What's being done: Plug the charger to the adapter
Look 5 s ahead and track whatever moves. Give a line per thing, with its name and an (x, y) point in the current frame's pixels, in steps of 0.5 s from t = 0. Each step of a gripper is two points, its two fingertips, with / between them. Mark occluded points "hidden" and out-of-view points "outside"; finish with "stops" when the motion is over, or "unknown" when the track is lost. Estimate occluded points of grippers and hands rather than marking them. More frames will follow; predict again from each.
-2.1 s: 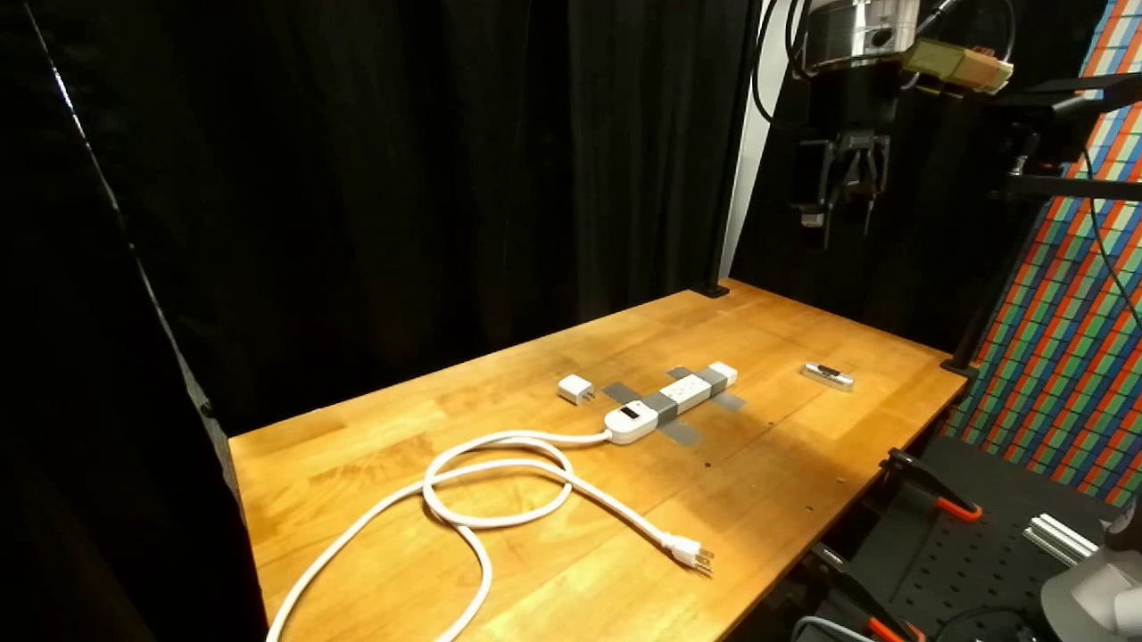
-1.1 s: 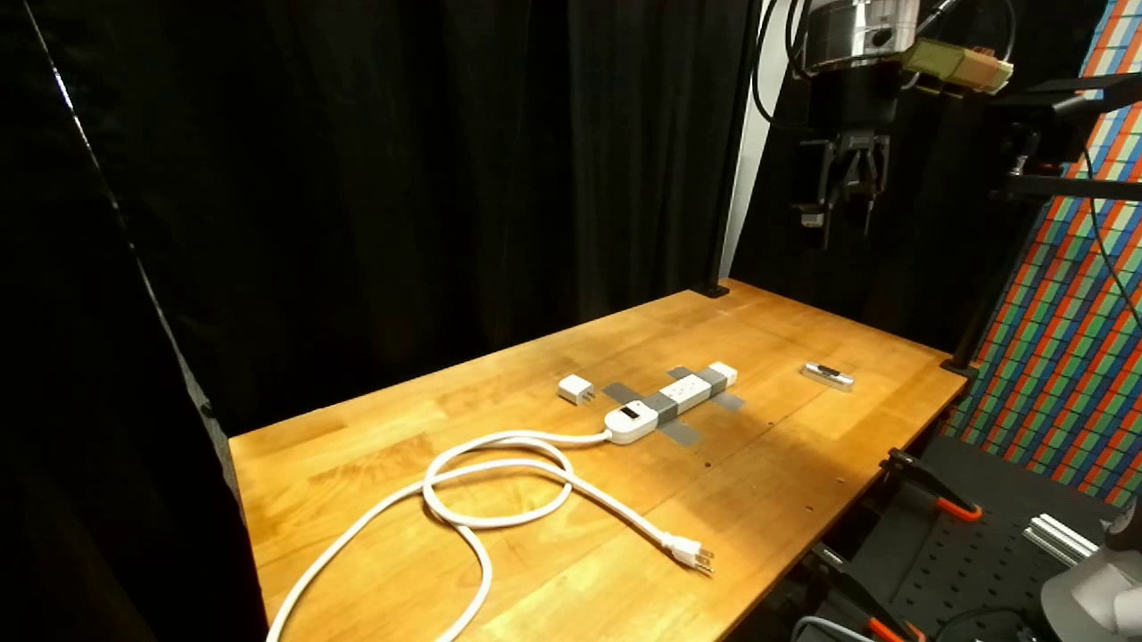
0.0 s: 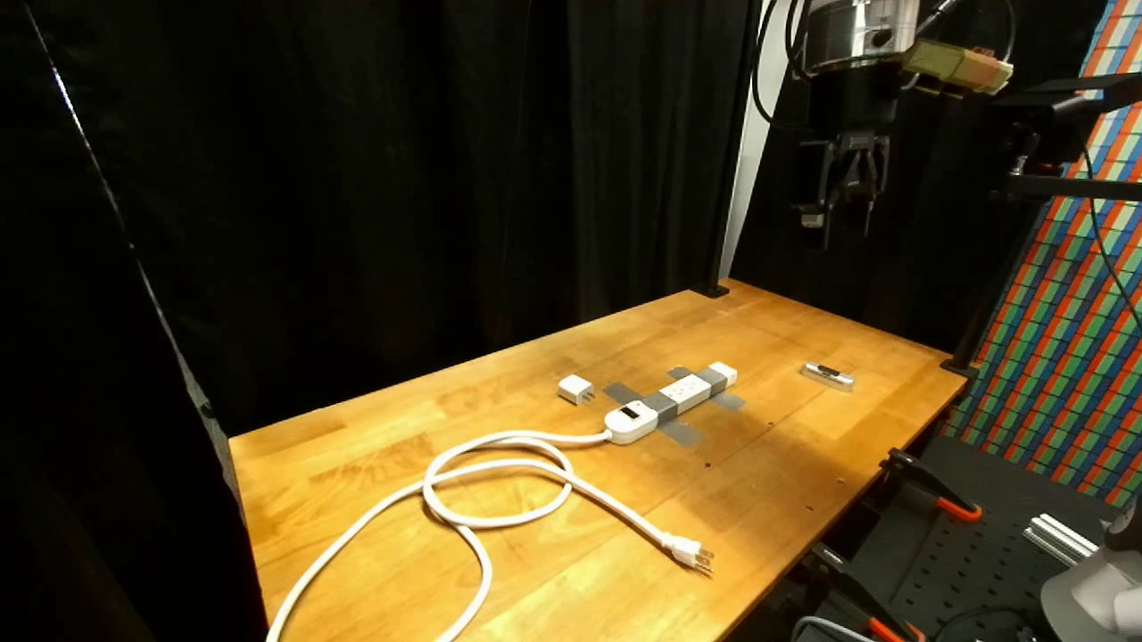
gripper: (854, 235)/(817, 249) (770, 277)/(720, 286) (699, 352)/(650, 370) (663, 411)/(626, 448) (647, 410)/(609, 446) (578, 356)/(541, 392) (575, 384)/(536, 418) (562, 402)/(542, 413) (552, 393)/(551, 393) (550, 406)/(549, 406) (553, 402)/(553, 402)

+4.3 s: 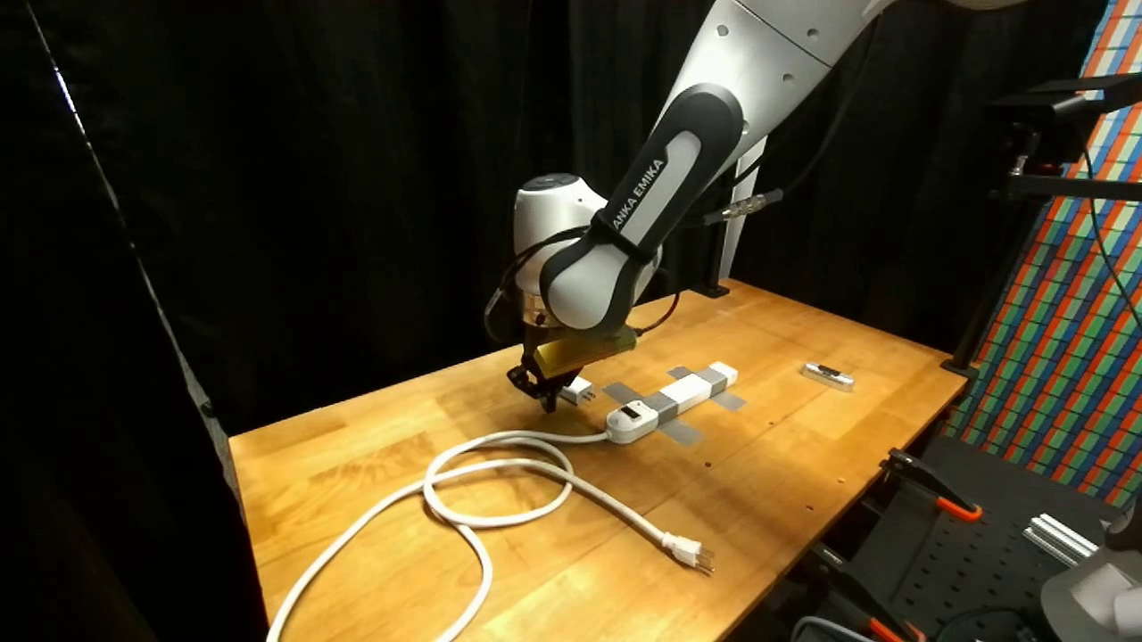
gripper: (548, 409)/(548, 409) (552, 398)/(552, 399) (562, 405)/(561, 405) (579, 404)/(579, 404) (588, 388)/(588, 388) (590, 374)/(589, 375) (574, 285)/(568, 293) (572, 225)/(542, 258) (613, 281)/(569, 314) (619, 301)/(574, 331) (625, 343)/(578, 368)

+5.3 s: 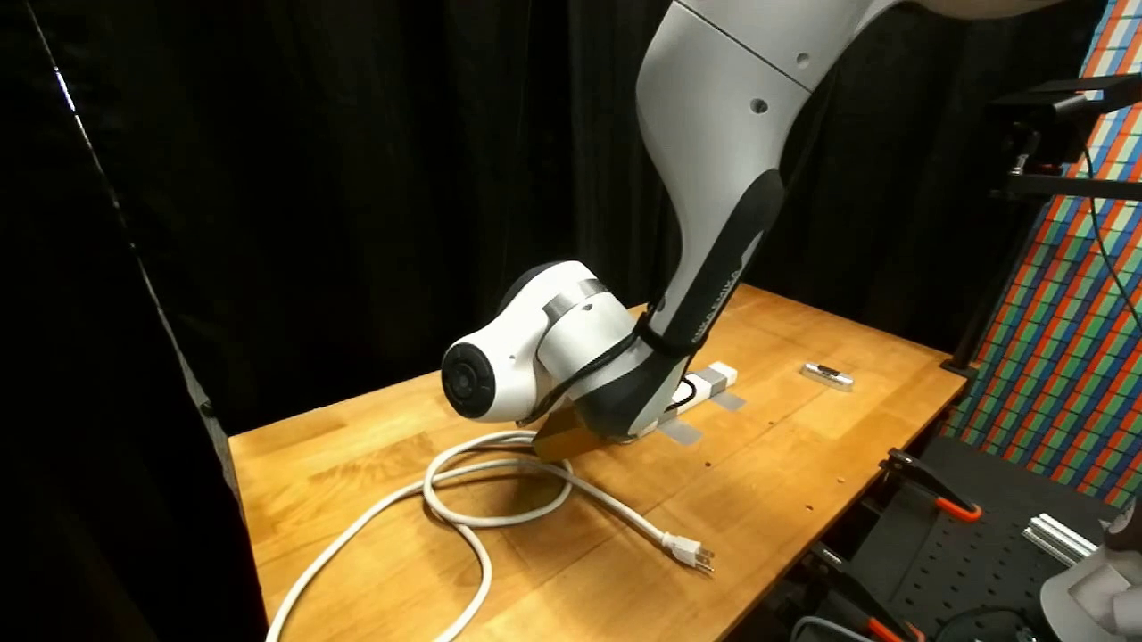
white power cord with plug: (485, 514) (483, 515) (474, 516) (465, 512) (458, 508) stops
gripper: (628, 362)/(580, 379) (629, 379)/(580, 383) (621, 393)/(573, 389) (586, 395)/(539, 386) (570, 385)/(524, 375) (571, 378)/(526, 371) (578, 372)/(535, 368) (585, 371)/(543, 367) (581, 374)/(558, 371) stops

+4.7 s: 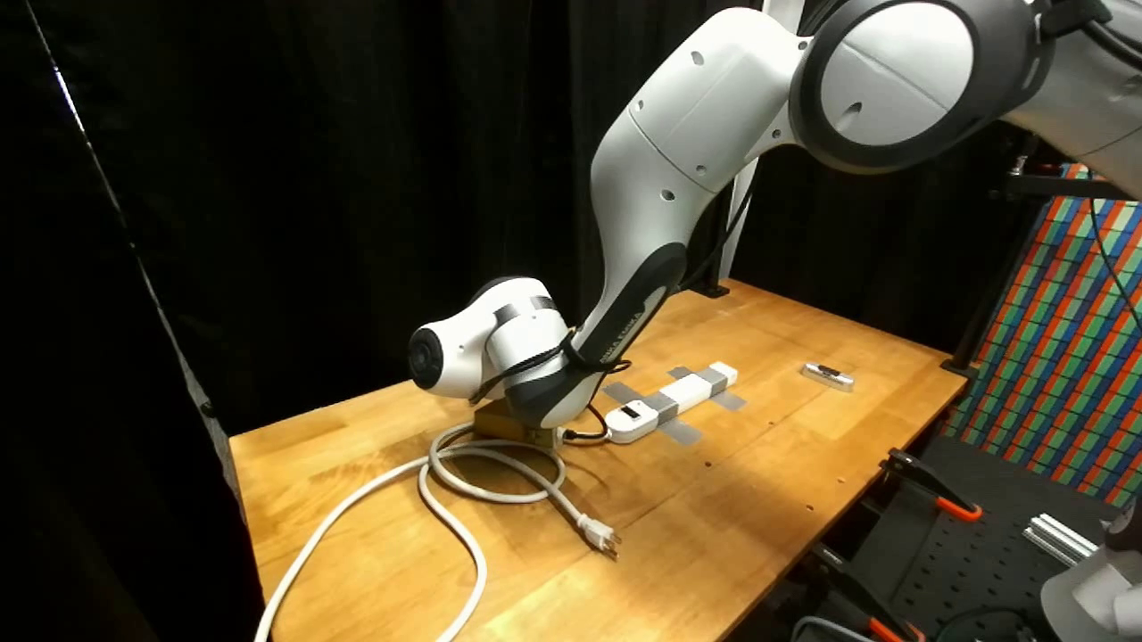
white charger: hidden hidden (588, 357) (605, 347) (629, 338) (675, 336) (688, 341) (683, 356) (670, 365) (672, 361) (684, 369)
gripper: (584, 376)/(562, 374) (589, 370)/(567, 370) (606, 345)/(584, 350) (627, 331)/(604, 339) (641, 338)/(614, 344) (693, 327)/(665, 333) (709, 338)/(679, 344) (701, 352)/(671, 356) (687, 372)/(658, 371) (687, 361)/(660, 356) (702, 373)/(675, 369)

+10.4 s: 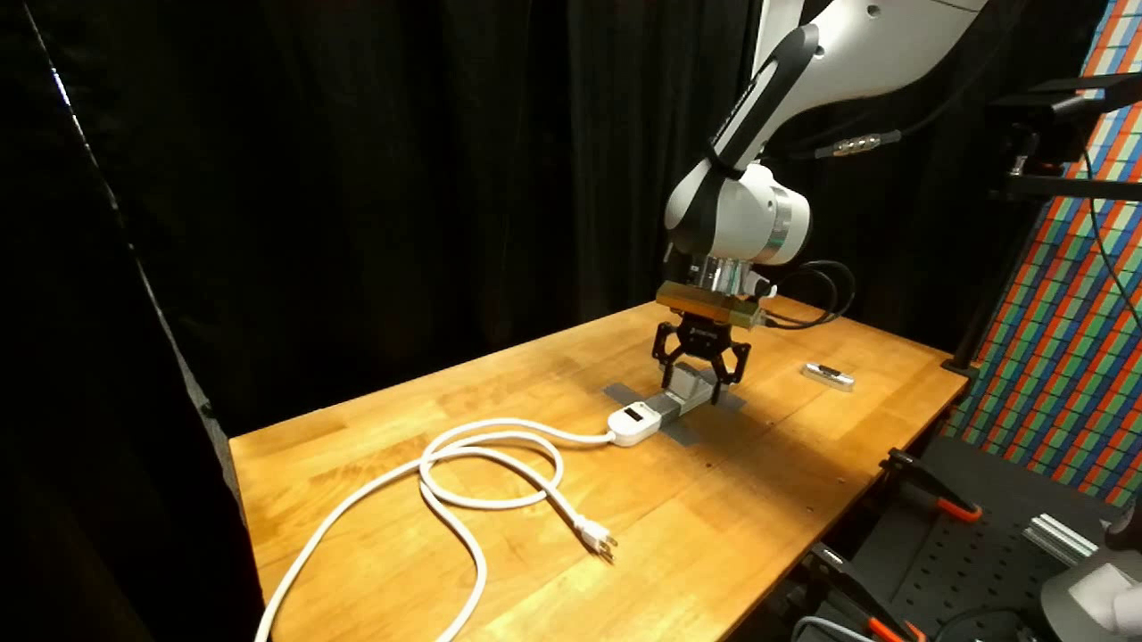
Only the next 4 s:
gripper: (713, 404)/(669, 391) (721, 403)/(667, 392) (703, 387)/(649, 377) (689, 348)/(658, 344) (696, 341)/(694, 341) (694, 326)/(689, 326) (695, 336)/(690, 336) (699, 367)/(693, 366) (681, 371)/(676, 370)

